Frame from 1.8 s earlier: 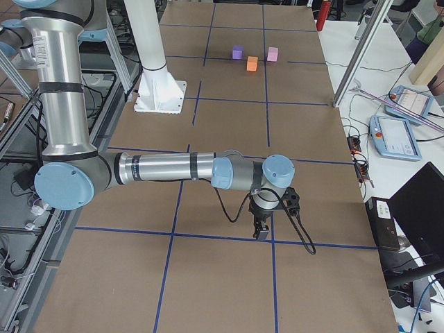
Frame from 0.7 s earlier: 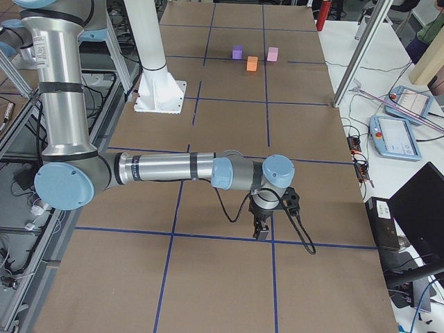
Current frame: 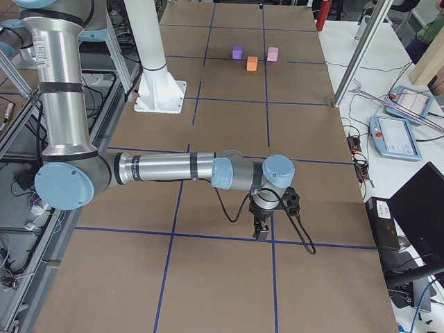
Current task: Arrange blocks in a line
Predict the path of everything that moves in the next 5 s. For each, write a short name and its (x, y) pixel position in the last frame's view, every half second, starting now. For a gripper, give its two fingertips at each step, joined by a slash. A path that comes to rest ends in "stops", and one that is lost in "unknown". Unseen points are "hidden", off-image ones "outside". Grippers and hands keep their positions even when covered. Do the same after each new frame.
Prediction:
orange block: (252, 64) (252, 64) (252, 64) (252, 64) (252, 64) (252, 64) (252, 64) (252, 64) (254, 57) (257, 48) (260, 38)
robot's left gripper: (259, 6)/(257, 11) (263, 21)/(261, 26) (259, 42)/(256, 48) (255, 55)/(253, 61) (252, 58)/(251, 64) (250, 61)/(249, 67) (250, 62)/(249, 69) (249, 64)/(249, 70) (256, 54)/(257, 59) (260, 38)/(260, 42) (257, 38)/(257, 42)

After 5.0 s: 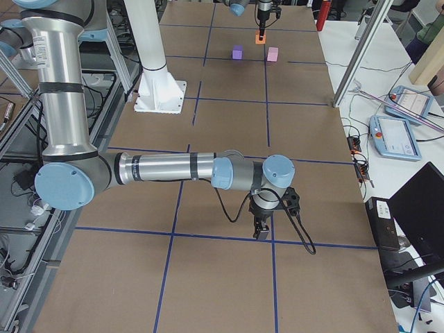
orange block: (260, 37) (258, 42) (256, 47) (254, 50) stops
robot's left gripper: (257, 38)/(257, 43) (255, 44)/(254, 49) (253, 49)/(252, 53) (252, 51)/(251, 55) (251, 52)/(251, 56) (251, 53)/(251, 57) (251, 53)/(251, 57) (251, 52)/(251, 57) (252, 51)/(251, 57) (253, 49)/(253, 55) (255, 43)/(255, 50)

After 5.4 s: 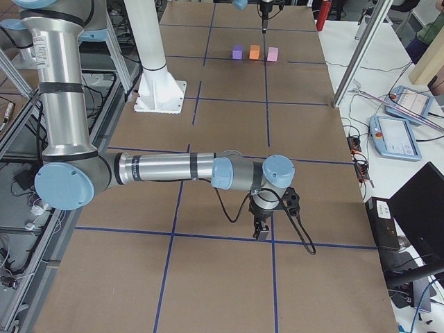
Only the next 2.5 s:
robot's left gripper: (259, 30)/(260, 36) (262, 10)/(261, 16) outside/(259, 1) outside outside outside

